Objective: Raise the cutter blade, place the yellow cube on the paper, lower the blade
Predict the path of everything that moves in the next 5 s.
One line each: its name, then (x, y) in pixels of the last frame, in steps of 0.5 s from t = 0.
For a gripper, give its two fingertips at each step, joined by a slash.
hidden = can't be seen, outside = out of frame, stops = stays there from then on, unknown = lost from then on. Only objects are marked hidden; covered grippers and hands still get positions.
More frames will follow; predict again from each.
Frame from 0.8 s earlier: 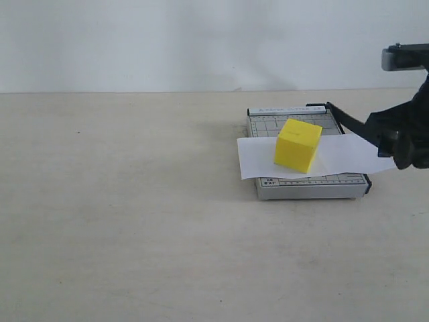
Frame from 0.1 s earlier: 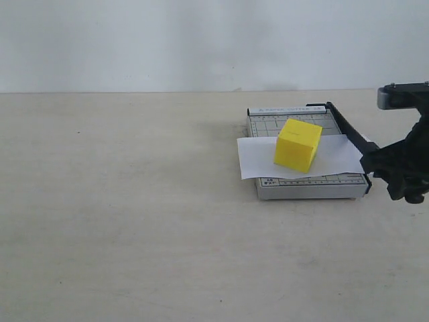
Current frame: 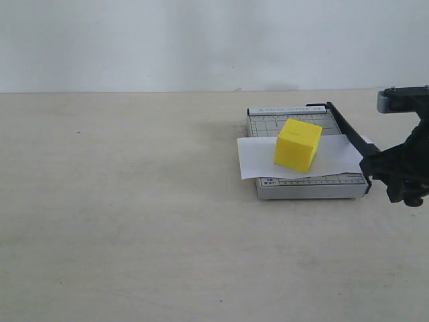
black cutter blade arm with handle: (378, 156) (378, 156) (375, 164) (375, 167) stops
black robot gripper: (395, 199)/(421, 195) (394, 200)/(420, 196) (391, 211)/(416, 207) (390, 214)/(414, 211) (389, 217)/(414, 214) (382, 225)/(418, 223) (382, 184)/(413, 185) outside outside outside outside

